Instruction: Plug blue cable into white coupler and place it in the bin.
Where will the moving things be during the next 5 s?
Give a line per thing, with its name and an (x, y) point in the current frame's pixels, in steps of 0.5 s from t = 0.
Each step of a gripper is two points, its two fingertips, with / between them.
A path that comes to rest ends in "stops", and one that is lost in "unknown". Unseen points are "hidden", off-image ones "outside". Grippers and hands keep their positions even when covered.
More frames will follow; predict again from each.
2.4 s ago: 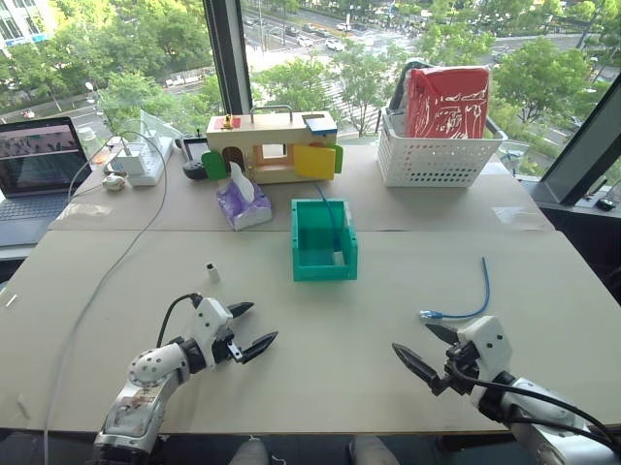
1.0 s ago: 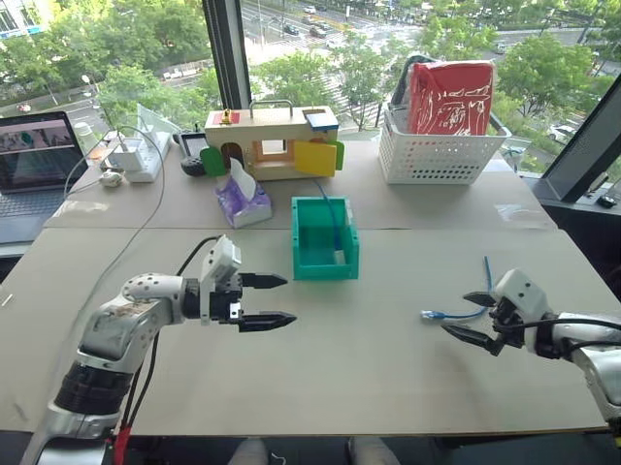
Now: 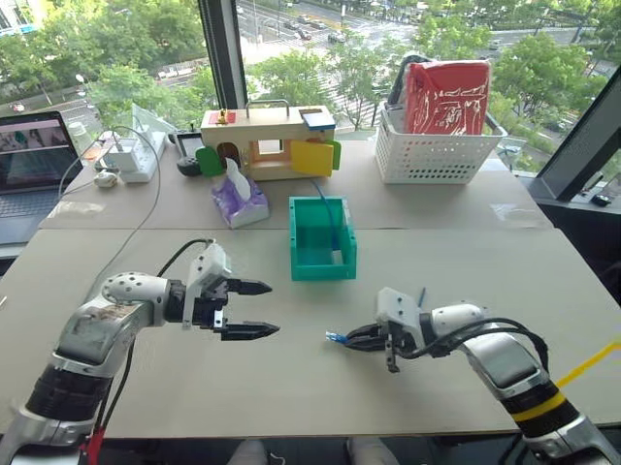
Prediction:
blue ethernet cable: (388, 327) (379, 325) (379, 325) (379, 325) (421, 293) (444, 280) (444, 281) (448, 268) (463, 243) (454, 229) (462, 220)
white coupler: hidden (213, 270) (213, 270) (213, 270) (213, 270) (213, 270) (213, 270) (213, 270) hidden (213, 270) (229, 276)
left gripper: (273, 290)/(280, 328) (286, 313)/(286, 357) (315, 316)/(313, 353) (332, 323)/(330, 342) (368, 304)/(368, 313) (391, 295)/(392, 304) (390, 293)/(394, 308) (387, 278)/(394, 312) (315, 246)/(326, 282) (243, 250)/(259, 276) (233, 268)/(249, 291)
right gripper: (345, 336)/(343, 344) (346, 304)/(343, 339) (385, 292)/(371, 334) (421, 304)/(398, 344) (424, 317)/(397, 331) (409, 296)/(395, 292) (397, 289)/(392, 282) (402, 288)/(398, 281) (412, 270)/(408, 263) (406, 260)/(402, 252) (414, 252)/(409, 245)

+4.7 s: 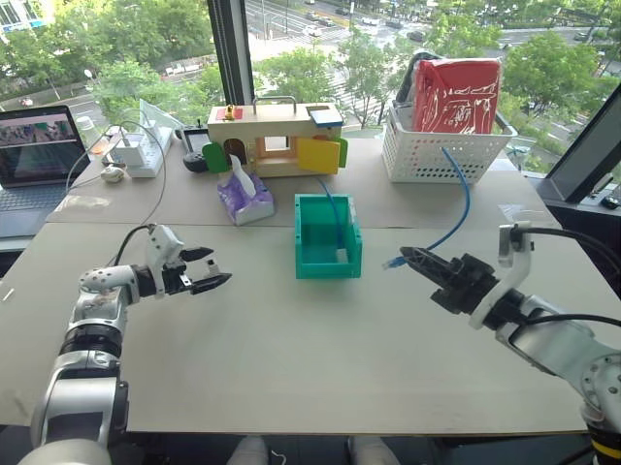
blue ethernet cable: (451, 224) (464, 220) (468, 222) (472, 242) (469, 278) (450, 284) (432, 288) (428, 288) (426, 288) stops
white coupler: (213, 270) (246, 282) (289, 296) (350, 317) (377, 325) (377, 326) (375, 327) (374, 328) (374, 328) stops
left gripper: (214, 251)/(232, 274) (251, 275)/(264, 297) (297, 295)/(302, 310) (360, 319)/(361, 331) (384, 327)/(386, 337) (383, 328)/(386, 338) (381, 329)/(384, 339) (379, 330)/(382, 340) (380, 330)/(383, 340) stops
right gripper: (404, 256)/(400, 248) (416, 252)/(411, 246) (420, 254)/(415, 247) (423, 275)/(419, 268) (419, 308)/(416, 300) (402, 311)/(399, 304) (390, 313)/(386, 306) stops

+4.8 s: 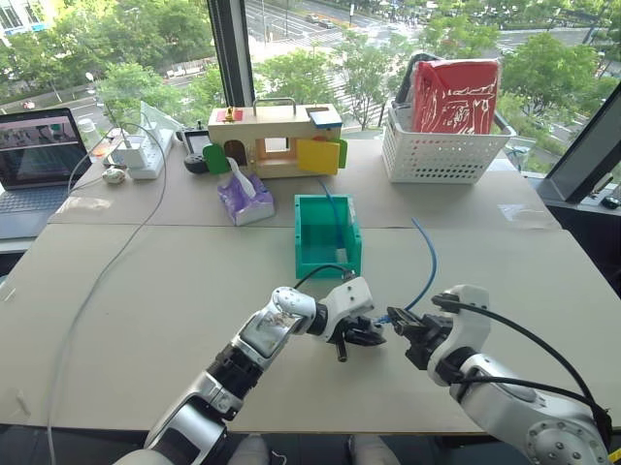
blue ethernet cable: (424, 285) (429, 281) (432, 290) (436, 291) (431, 283) (422, 283) (426, 286) (417, 281) (406, 278) stops

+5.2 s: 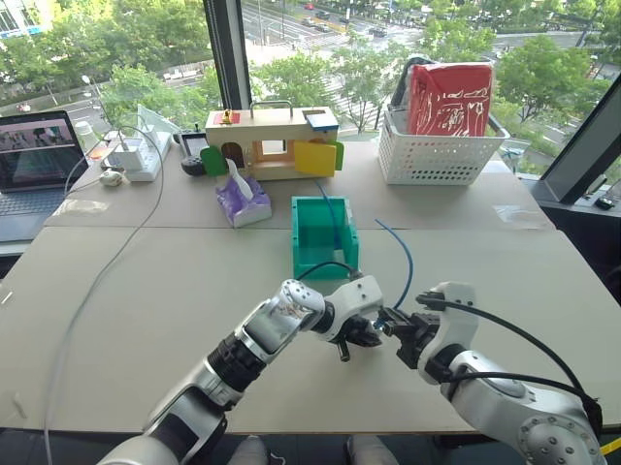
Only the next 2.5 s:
blue ethernet cable: (404, 281) (387, 245) (368, 200) (339, 175) (314, 194) (300, 205)
white coupler: (374, 329) (362, 300) (349, 263) (329, 242) (318, 250) (310, 255)
left gripper: (378, 332)/(381, 343) (361, 322)/(365, 340) (338, 312)/(345, 336) (309, 291)/(320, 317) (257, 255)/(274, 276) (226, 233)/(245, 252)
right gripper: (383, 317)/(379, 308) (371, 286)/(367, 278) (357, 247)/(353, 240) (350, 226)/(344, 221) (409, 239)/(390, 245) (444, 246)/(417, 260)

